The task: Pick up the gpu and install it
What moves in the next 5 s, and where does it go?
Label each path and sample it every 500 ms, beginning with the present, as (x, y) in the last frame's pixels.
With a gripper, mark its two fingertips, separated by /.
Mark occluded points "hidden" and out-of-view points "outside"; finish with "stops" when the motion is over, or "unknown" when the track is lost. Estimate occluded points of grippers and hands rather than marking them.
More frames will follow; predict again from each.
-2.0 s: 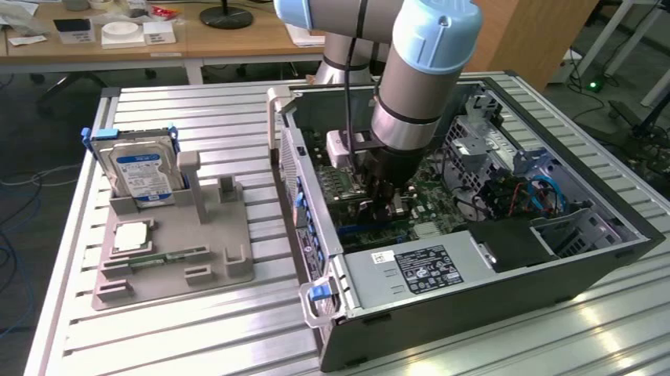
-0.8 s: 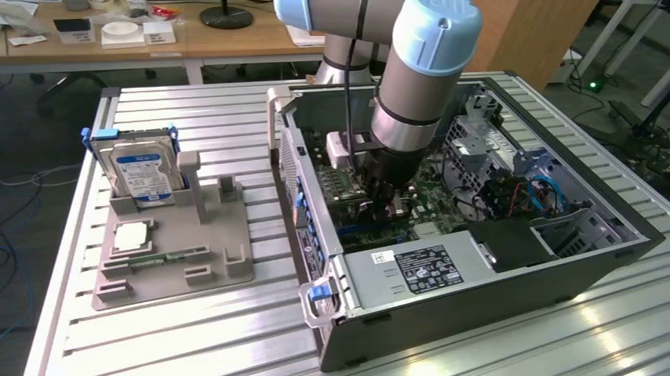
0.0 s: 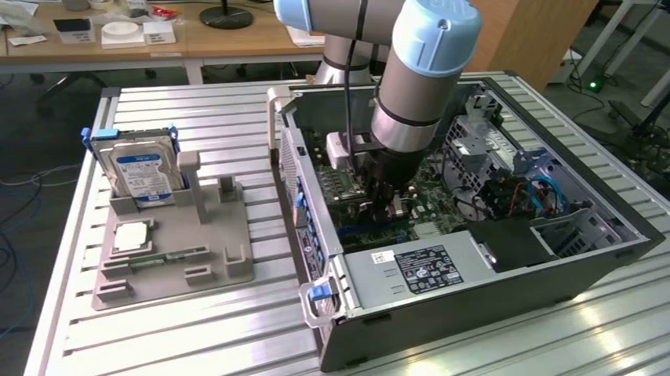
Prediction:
gripper: (370, 214)/(373, 223) (370, 214)/(373, 223) (370, 214)/(373, 223) (369, 216)/(372, 226) (368, 218)/(372, 228) (368, 218)/(372, 228) (368, 215)/(373, 228) (370, 208)/(375, 221) (373, 199)/(378, 212) (375, 192)/(380, 205) (375, 194)/(379, 203)

